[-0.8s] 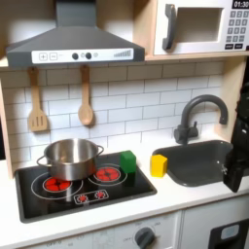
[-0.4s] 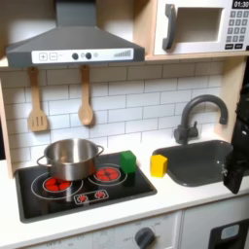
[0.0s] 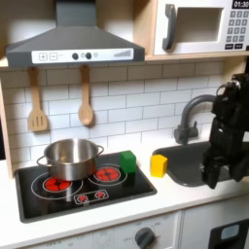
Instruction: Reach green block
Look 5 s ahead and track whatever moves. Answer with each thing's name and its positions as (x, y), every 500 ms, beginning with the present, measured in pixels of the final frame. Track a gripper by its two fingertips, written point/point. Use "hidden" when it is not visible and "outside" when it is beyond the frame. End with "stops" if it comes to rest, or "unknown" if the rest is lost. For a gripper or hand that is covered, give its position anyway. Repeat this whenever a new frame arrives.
black robot gripper: (212, 188)/(238, 181) (194, 179)/(219, 173) (176, 171)/(201, 164) (158, 162)/(182, 156) (148, 159)/(171, 153) (140, 157)/(162, 152) (132, 156)/(153, 150) (124, 154)/(144, 148) (121, 160)/(140, 153) (120, 165)/(139, 158) (119, 170)/(139, 163)

